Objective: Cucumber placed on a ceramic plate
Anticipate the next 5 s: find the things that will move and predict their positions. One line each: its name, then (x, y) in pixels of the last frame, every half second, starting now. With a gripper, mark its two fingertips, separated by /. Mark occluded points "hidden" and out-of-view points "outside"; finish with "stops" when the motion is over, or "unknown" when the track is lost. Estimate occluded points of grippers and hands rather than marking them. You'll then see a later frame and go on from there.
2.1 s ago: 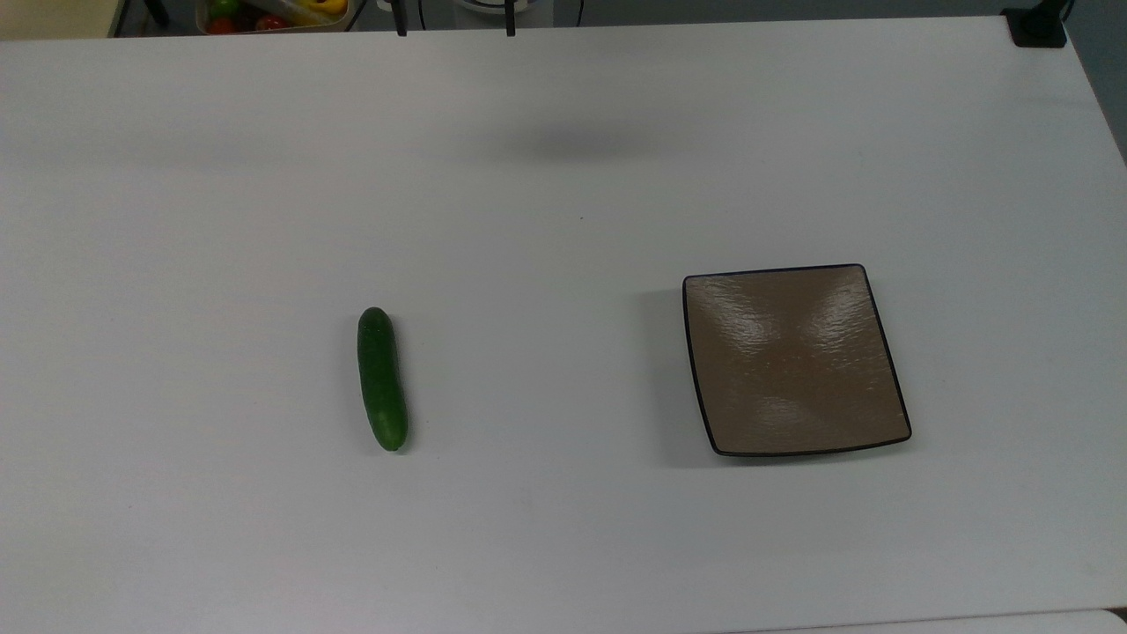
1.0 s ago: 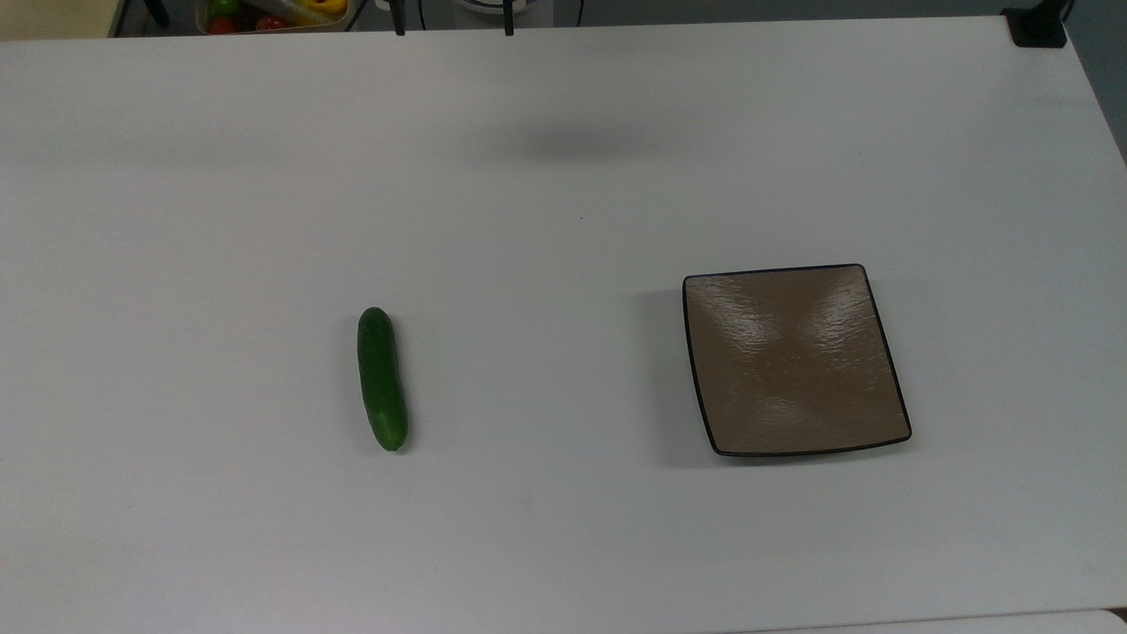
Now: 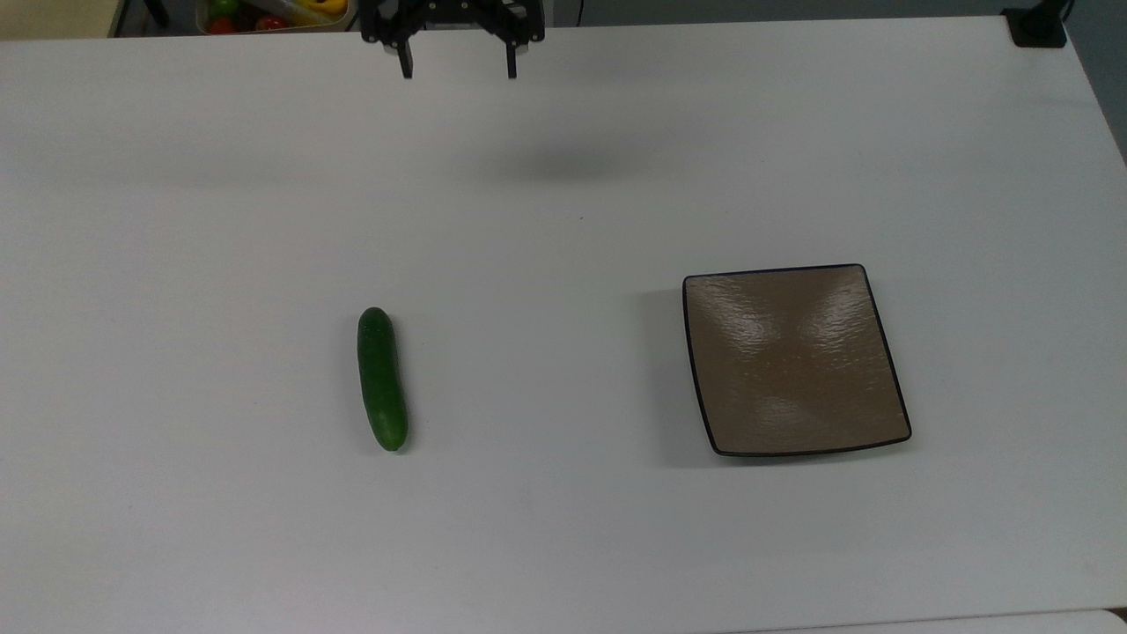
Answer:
green cucumber: (380, 379) (380, 379) (380, 379) (380, 379) (380, 379) (380, 379) (380, 379) (378, 380) (368, 370) (375, 304) (407, 197)
gripper: (411, 72)/(506, 72) (345, 137)/(443, 138) (300, 218)/(399, 222) (304, 283)/(397, 287) (321, 334)/(406, 337) (329, 358)/(411, 360) (335, 368)/(414, 369) (352, 376)/(401, 376) (355, 379)/(390, 379) (335, 292)/(375, 293) (381, 177)/(421, 176)

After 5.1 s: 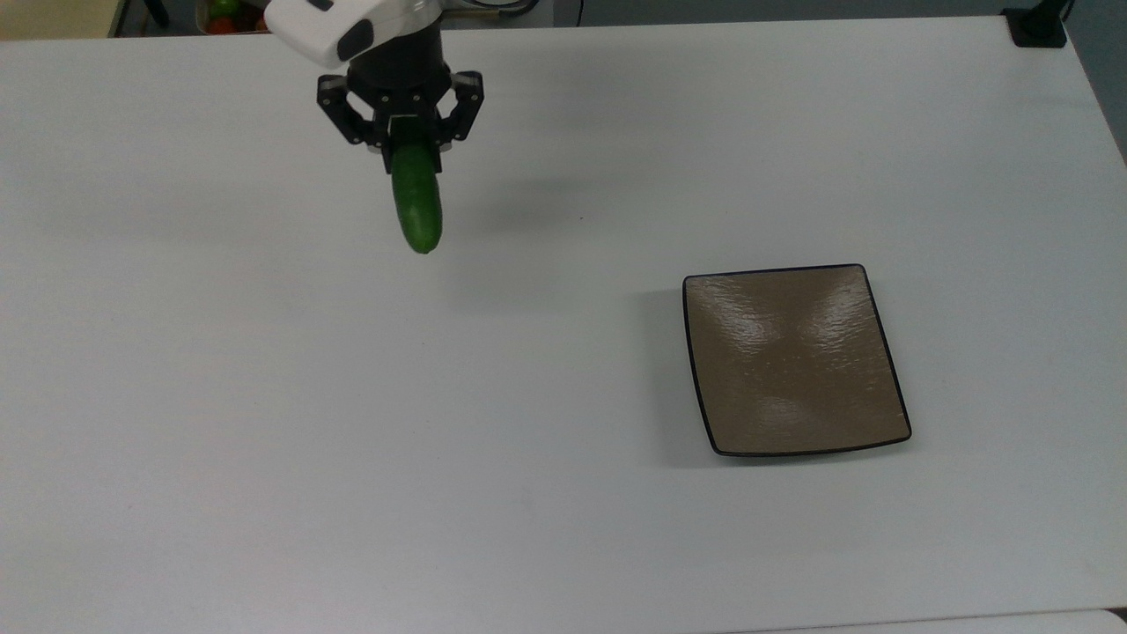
green cucumber: (414, 174) (527, 168) (694, 230) (788, 311) (802, 347) (799, 365) stops
gripper: (394, 166)/(434, 165) (499, 159)/(539, 153) (666, 219)/(707, 215) (769, 309)/(808, 303) (783, 352)/(819, 345) (776, 360)/(819, 352) (766, 354)/(849, 337) (684, 255)/(783, 247) (552, 45)/(654, 55) (510, 24)/(605, 34) (488, 46)/(582, 38)

